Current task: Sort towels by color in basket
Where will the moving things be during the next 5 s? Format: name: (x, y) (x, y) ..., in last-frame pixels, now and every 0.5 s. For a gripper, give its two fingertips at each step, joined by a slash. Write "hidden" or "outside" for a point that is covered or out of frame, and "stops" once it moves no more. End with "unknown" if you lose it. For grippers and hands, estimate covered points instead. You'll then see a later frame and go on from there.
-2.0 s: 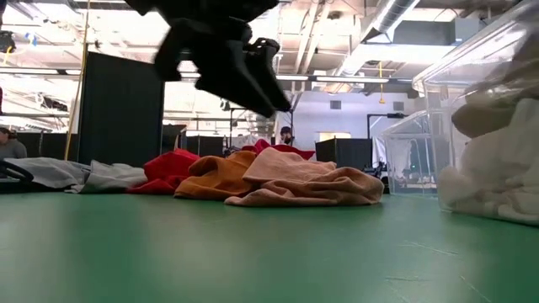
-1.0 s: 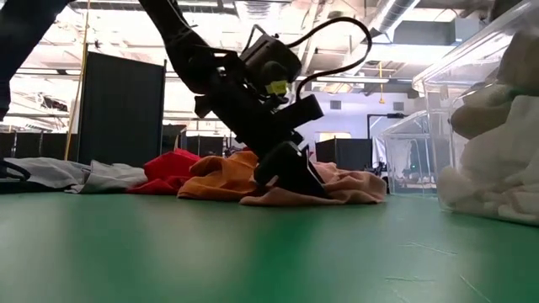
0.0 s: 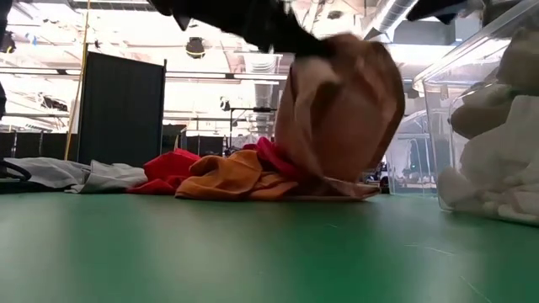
peach towel: (337, 122) (323, 119) (310, 116) (298, 114) (291, 114) (296, 113) (322, 111) (340, 115) (347, 130) (355, 145) (360, 160)
orange towel: (233, 178) (227, 179) (221, 180) (216, 181) (216, 181) (215, 181) (214, 181) (215, 181) (217, 180) stops
robot's left gripper: (333, 53)/(333, 53) outside outside outside outside outside (294, 10)/(291, 6) (280, 35)/(275, 31) (260, 68)/(247, 63) (248, 96)/(233, 93) (252, 91)/(238, 88)
robot's right gripper: outside/(412, 18) (366, 28)/(365, 44) (311, 65)/(313, 74) (269, 18)/(271, 35) outside outside outside outside outside (387, 79)/(387, 79) (425, 132)/(425, 132)

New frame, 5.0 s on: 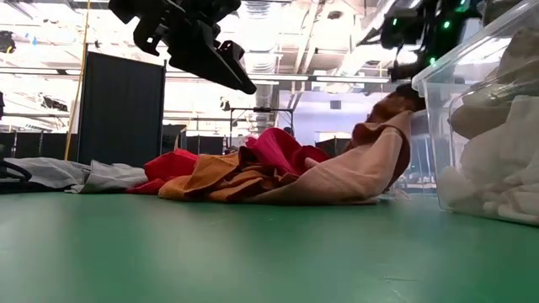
peach towel: (360, 160) (360, 162) (362, 162) (362, 162) (362, 163) (362, 165) (361, 167) (361, 170) (364, 160) (377, 135) (389, 147)
orange towel: (221, 179) (221, 179) (221, 179) (221, 179) (221, 179) (222, 179) (223, 179) (224, 179) (226, 179) (271, 177) (275, 178)
crimson towel: (284, 157) (284, 157) (284, 157) (284, 157) (284, 157) (284, 157) (284, 157) (284, 157) (284, 157) (295, 157) (298, 159)
robot's right gripper: (425, 132)/(425, 132) (423, 147)/(425, 147) (430, 121)/(442, 122) (399, 68)/(407, 76) (376, 89)/(369, 92) (377, 142)/(367, 138) (410, 150)/(391, 145) (399, 162)/(385, 154) (376, 121)/(376, 121) (406, 74)/(406, 74) (428, 101)/(428, 100)

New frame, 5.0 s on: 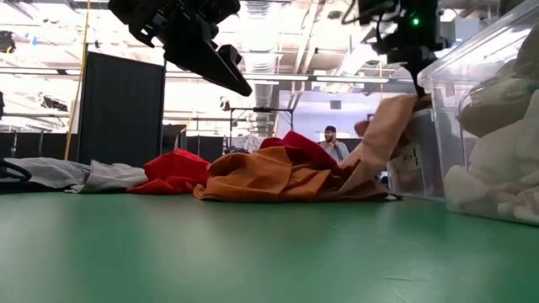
peach towel: (389, 147) (395, 151) (396, 152) (396, 153) (395, 155) (392, 159) (394, 148) (398, 134) (409, 131) (413, 136) (413, 139)
robot's right gripper: (428, 101)/(428, 100) (451, 116)/(453, 115) (417, 86)/(427, 84) (395, 98)/(377, 94) (409, 141)/(387, 133) (400, 138)/(390, 132) (386, 113)/(386, 113) (406, 85)/(407, 85) (448, 109)/(449, 109) (481, 135)/(484, 133) (464, 137)/(471, 133)

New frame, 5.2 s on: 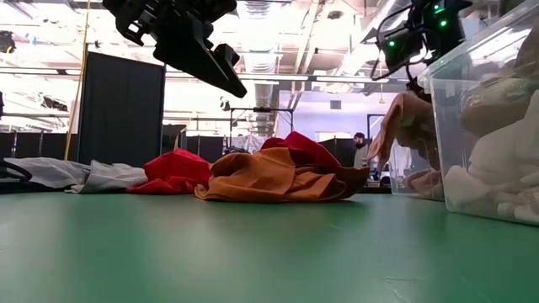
peach towel: (413, 140) (413, 140) (413, 140) (413, 140) (414, 143) (415, 147) (416, 150) (417, 153) (415, 155) (412, 157) (412, 158)
clear plastic bin: (434, 153) (434, 153) (434, 153) (434, 153) (434, 153) (434, 153) (433, 153) (432, 152) (426, 151) (419, 150) (417, 149)
robot's right gripper: (470, 136)/(485, 126) (431, 97)/(442, 94) (423, 66)/(412, 65) (416, 116)/(400, 104) (399, 116)/(398, 114) (427, 87)/(427, 86) (457, 122)/(459, 121) (424, 137)/(426, 137) (400, 130)/(401, 130) (419, 120)/(420, 120) (441, 151)/(442, 151)

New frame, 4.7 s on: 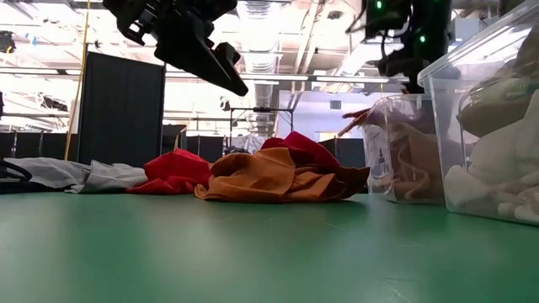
robot's left gripper: (243, 93)/(226, 85) (243, 93)/(226, 85) (243, 94)/(228, 88) (244, 100)/(231, 98) (244, 100)/(231, 98) (243, 101)/(231, 98) (241, 102)/(229, 100) (243, 102)/(231, 101) (246, 120)/(238, 121) (263, 161)/(257, 172) (259, 201)/(254, 212)
robot's right gripper: (426, 126)/(427, 126) (442, 161)/(443, 161) (431, 154)/(437, 153) (397, 97)/(408, 102) (385, 109)/(393, 108) (397, 157)/(402, 156) (405, 150)/(409, 149) (364, 72)/(368, 75) (394, 12)/(392, 21) outside outside

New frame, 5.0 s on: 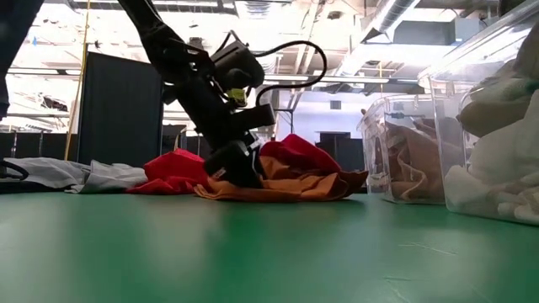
orange towel: (278, 183) (269, 180) (257, 118) (264, 73) (265, 72) (241, 96) (253, 126) (265, 156) (270, 169) (272, 171) (274, 173)
crimson towel: (298, 161) (295, 160) (286, 167) (280, 172) (280, 174) (281, 175) hidden hidden hidden hidden hidden
robot's left gripper: (259, 201)/(254, 212) (248, 195)/(247, 196) (239, 43)/(239, 43) outside outside outside (268, 87)/(266, 85) (240, 144)/(217, 145) (233, 194)/(216, 197) (226, 224)/(213, 227) (231, 188)/(227, 188)

